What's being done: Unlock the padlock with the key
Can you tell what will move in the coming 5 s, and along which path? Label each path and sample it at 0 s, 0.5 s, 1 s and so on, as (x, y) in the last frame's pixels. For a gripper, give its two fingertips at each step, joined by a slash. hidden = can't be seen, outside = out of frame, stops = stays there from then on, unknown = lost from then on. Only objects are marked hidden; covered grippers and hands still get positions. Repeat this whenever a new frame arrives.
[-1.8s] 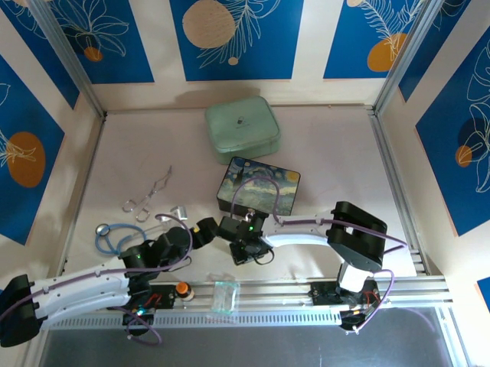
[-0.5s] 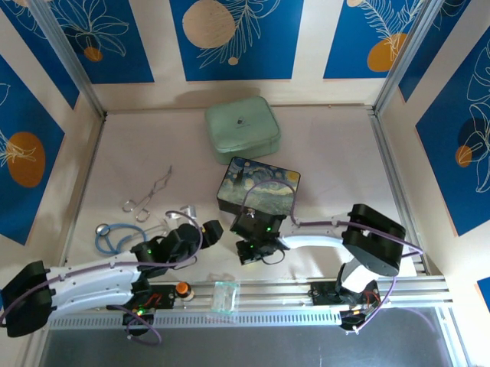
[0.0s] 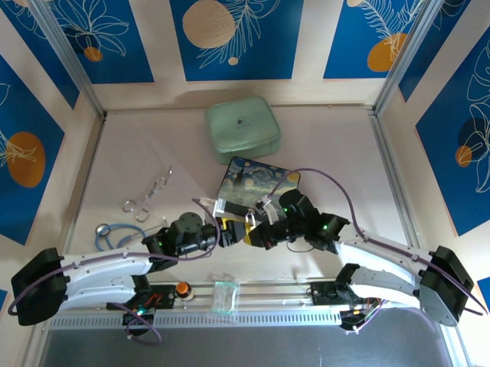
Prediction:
small silver key: (243, 239) (243, 236) (245, 231) (245, 224) (238, 211) (229, 203) (227, 201) (228, 201) (231, 201) (233, 202) (240, 206)
robot's left gripper: (239, 221)/(248, 223) (248, 220)/(251, 222) (248, 220)/(249, 221) (247, 219)/(247, 219) (231, 206)/(231, 206) (221, 194)/(221, 194) (221, 193)/(221, 193) (221, 193)/(221, 193) (221, 193)/(221, 193) (220, 193)/(220, 193) (214, 202)/(225, 190)
robot's right gripper: (246, 239)/(246, 239) (246, 235)/(246, 235) (250, 227)/(250, 227) (249, 223)/(251, 223) (242, 209)/(245, 213) (234, 205)/(235, 209) (233, 198)/(234, 204) (228, 198)/(228, 201) (228, 199)/(228, 200) (229, 201)/(229, 201) (243, 205)/(243, 205)

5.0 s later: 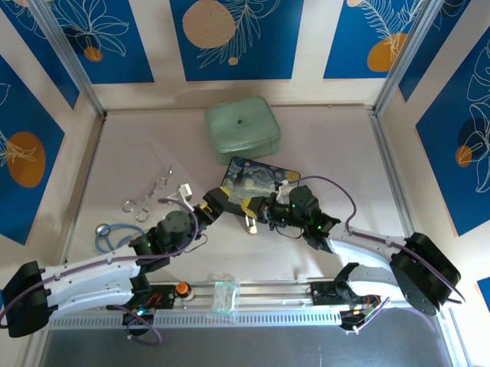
small silver key: (240, 206) (256, 221) (269, 229) (273, 238) (274, 244) (273, 241) (271, 239) (272, 234) (273, 232) (273, 230) (272, 228)
robot's left gripper: (214, 202)/(225, 190) (228, 223)/(245, 222) (241, 225)/(256, 226) (253, 226)/(258, 226) (252, 229)/(261, 230) (258, 231)/(260, 230) (260, 230)/(261, 229) (265, 227)/(265, 226) (264, 224)/(264, 223) stops
robot's right gripper: (244, 205)/(244, 205) (259, 218)/(259, 218) (272, 230)/(272, 230) (275, 239)/(275, 239) (274, 242)/(274, 242) (277, 246)/(277, 246) (274, 239)/(274, 239) (274, 231)/(274, 231) stops

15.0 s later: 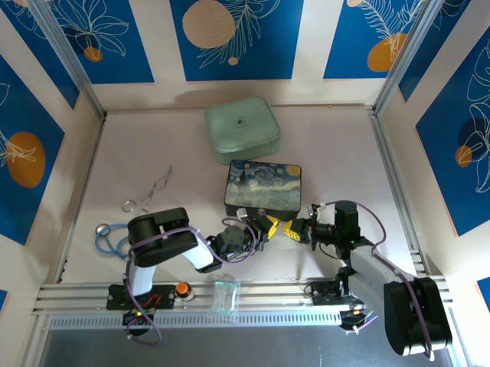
small brass padlock: (270, 219) (270, 219) (270, 219) (271, 217) (272, 216) (272, 216) (271, 217) (268, 220) (267, 223) (262, 225) (252, 225)
small silver key: (283, 225) (282, 225) (282, 225) (282, 222) (283, 221) (283, 221) (281, 221) (278, 225) (277, 229) (272, 231) (262, 234)
robot's left gripper: (276, 223)/(276, 222) (276, 223)/(276, 222) (276, 223)/(276, 221) (277, 221)/(277, 220) (278, 220)/(278, 219) (278, 220)/(278, 219) (277, 221)/(277, 220) (274, 223)/(274, 222) (273, 228)/(273, 227) (267, 230)/(268, 229) (255, 229)/(255, 228)
robot's right gripper: (284, 227)/(284, 227) (283, 227)/(283, 227) (283, 227)/(283, 227) (282, 226)/(282, 226) (284, 224)/(284, 224) (285, 220)/(285, 220) (280, 222)/(280, 222) (277, 224)/(281, 230) (282, 234)/(291, 237) (274, 228)/(291, 224) (265, 243)/(277, 235)

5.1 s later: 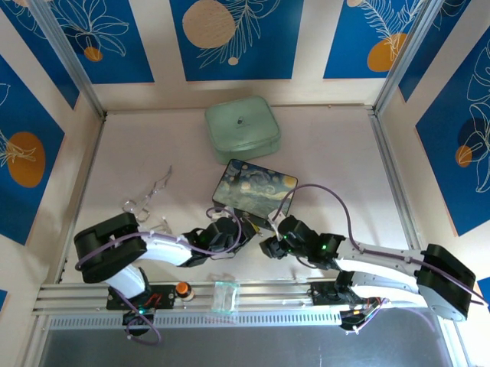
Starry Night tin box: (254, 195) (251, 194) (251, 194) (251, 194) (248, 193) (248, 193) (244, 192) (240, 192) (235, 191) stops
robot's left gripper: (254, 230)/(254, 229) (255, 232)/(255, 231) (254, 232)/(255, 231) (254, 232)/(254, 231) (252, 231)/(252, 231) (252, 229)/(253, 228) (248, 235)/(249, 234) (241, 235)/(241, 234) (227, 232)/(228, 232) (221, 230)/(225, 230) (218, 233)/(225, 234)
robot's right gripper: (264, 241)/(274, 233) (257, 236)/(264, 230) (259, 240)/(266, 234) (258, 235)/(259, 234) (255, 236)/(255, 236) (257, 235)/(257, 235) (259, 235)/(263, 233) (259, 233)/(267, 231) (268, 225)/(277, 225) (269, 225)/(278, 225) (271, 226)/(281, 225)

